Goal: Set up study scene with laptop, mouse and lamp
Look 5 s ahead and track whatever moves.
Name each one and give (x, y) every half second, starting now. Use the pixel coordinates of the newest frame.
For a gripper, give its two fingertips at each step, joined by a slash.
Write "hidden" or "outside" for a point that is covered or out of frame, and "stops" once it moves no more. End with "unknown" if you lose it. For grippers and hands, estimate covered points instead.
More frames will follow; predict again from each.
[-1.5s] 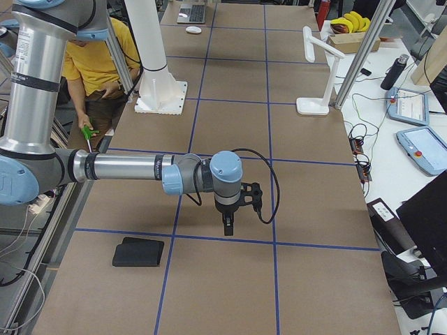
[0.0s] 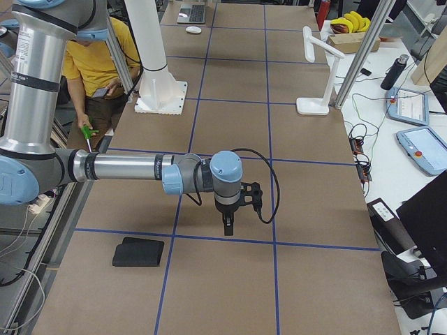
grey laptop: (195, 12) (195, 12) (195, 12) (195, 12) (195, 12) (195, 12) (195, 11) (197, 10) (199, 9) (217, 10) (235, 11)

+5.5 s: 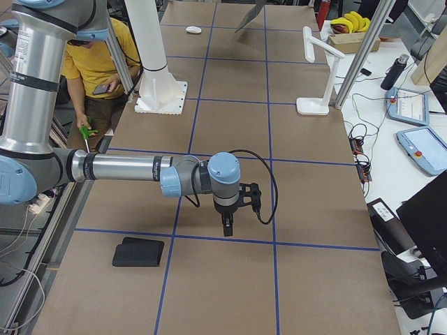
grey laptop: (253, 13) (255, 29) (257, 45) (260, 59) (263, 69) (268, 77) stops
robot's left gripper: outside outside (273, 6)/(274, 6) (273, 25)/(274, 25) (278, 43)/(279, 43) (285, 54)/(286, 54) (285, 59)/(286, 59) (280, 57)/(291, 57) (270, 44)/(286, 43) (257, 26)/(271, 26) (252, 10)/(261, 12)

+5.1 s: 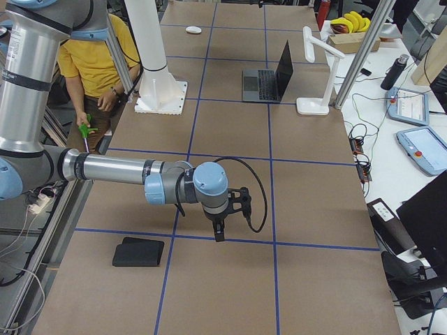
robot's left gripper: (252, 8)/(260, 11) outside/(254, 4) outside outside outside outside stops
robot's right gripper: (219, 211)/(221, 236) (213, 226)/(212, 253) (189, 254)/(179, 283) (175, 251)/(154, 274) (178, 244)/(152, 257) (188, 238)/(162, 243) (165, 255)/(139, 253) (159, 255)/(137, 253) (165, 251)/(144, 250) (161, 257)/(142, 256) (159, 261)/(140, 259)

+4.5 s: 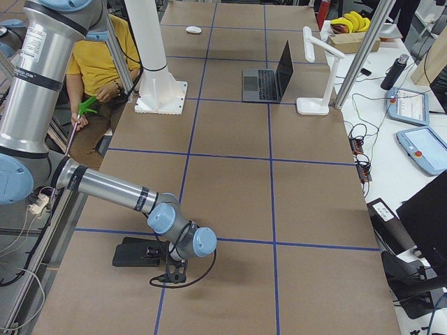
robot's right gripper: (161, 258)/(142, 256) (159, 261)/(140, 259) (161, 260)/(143, 258) (158, 259)/(143, 257) (154, 254)/(153, 254) (159, 248)/(159, 248) (155, 260)/(145, 260) (156, 265)/(140, 264) (153, 265)/(138, 265) (151, 265)/(136, 264) (151, 262)/(136, 260)

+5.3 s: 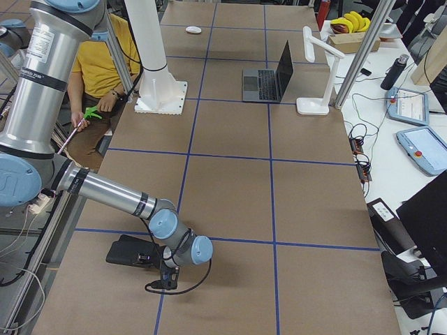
black mouse pad: (133, 252) (132, 252) (136, 247) (142, 239) (167, 223) (209, 188) (237, 159) (244, 142) (250, 146) (256, 152) (256, 143)
robot's right gripper: (146, 264)/(132, 262) (141, 265)/(129, 264) (140, 263)/(134, 262) (146, 247)/(146, 247) (175, 218)/(175, 218) (218, 177)/(218, 177) (235, 143)/(235, 143) (245, 127)/(245, 127) (259, 134)/(259, 134) (268, 144)/(268, 144) (275, 141)/(275, 141)

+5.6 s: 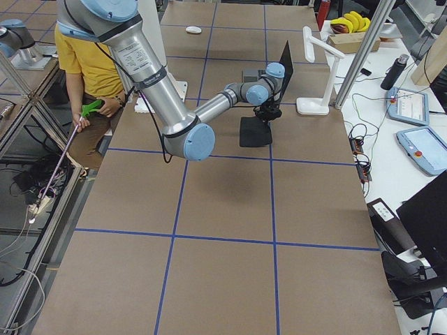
black mouse pad: (255, 132) (257, 120) stops
robot's left gripper: outside outside outside outside outside outside outside (231, 2)/(228, 7) (217, 9)/(215, 14) (211, 15)/(208, 21) (205, 18)/(203, 24)
robot's right gripper: (266, 126)/(266, 126) (267, 114)/(267, 114) (267, 114)/(266, 114) (273, 108)/(262, 109) (276, 111)/(261, 119) (270, 130)/(260, 143) (259, 161)/(256, 178) (239, 188)/(238, 208) (235, 192)/(232, 212) stops

